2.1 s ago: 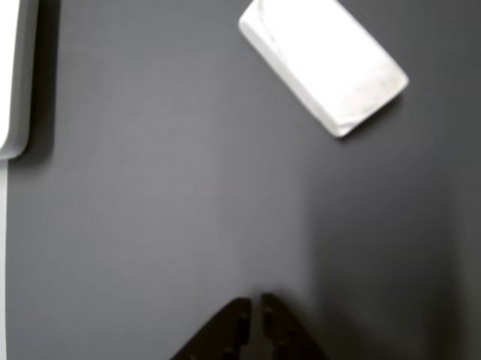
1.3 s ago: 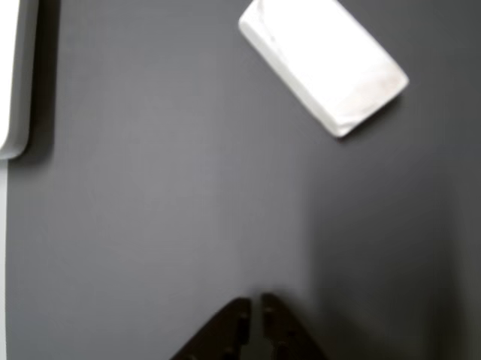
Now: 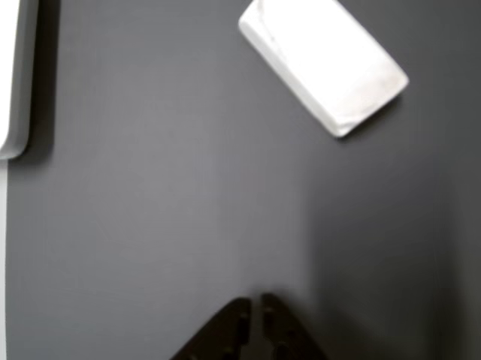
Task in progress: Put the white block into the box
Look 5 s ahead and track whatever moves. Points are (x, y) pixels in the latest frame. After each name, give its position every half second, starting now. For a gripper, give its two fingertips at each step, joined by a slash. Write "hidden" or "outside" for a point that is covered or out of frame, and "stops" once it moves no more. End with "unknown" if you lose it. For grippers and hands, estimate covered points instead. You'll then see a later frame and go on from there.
white block: (323, 58) (314, 18) (248, 78) (234, 152) (228, 235) (236, 229) (247, 234) (233, 236) (219, 238) (203, 241) (187, 245)
black gripper: (244, 300)/(267, 295) (244, 300)/(267, 295) (244, 300)/(267, 295) (244, 300)/(267, 296) (244, 301)/(267, 296) (244, 301)/(267, 296) (244, 301)/(267, 296) (239, 300)/(267, 296) (235, 299)/(267, 296) (176, 301)/(267, 295) (105, 303)/(266, 294)

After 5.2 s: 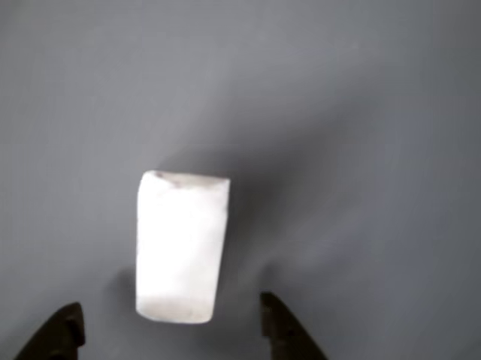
white block: (181, 246) (171, 269) (176, 286) (182, 297) (189, 304) (205, 306) (218, 307) (221, 306) (224, 305) stops
black gripper: (76, 304)/(266, 294) (76, 304)/(266, 294) (76, 304)/(266, 294) (88, 302)/(266, 293) (107, 299)/(266, 292) (138, 293)/(269, 293) (164, 289)/(272, 294) (167, 290)/(273, 295) (170, 291)/(274, 296) stops

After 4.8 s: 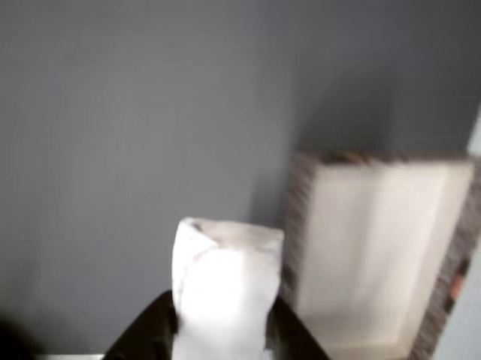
white block: (225, 304) (225, 304) (225, 304) (226, 304) (220, 307) (214, 298) (209, 270) (205, 242) (336, 249) hidden hidden
black gripper: (172, 292)/(275, 297) (172, 292)/(275, 297) (172, 292)/(275, 297) (172, 292)/(275, 297) (163, 292)/(272, 296) (151, 293)/(269, 295) (137, 295)/(268, 295) (123, 296)/(267, 295) (202, 299)/(267, 295) (243, 300)/(267, 295) (243, 300)/(267, 295)

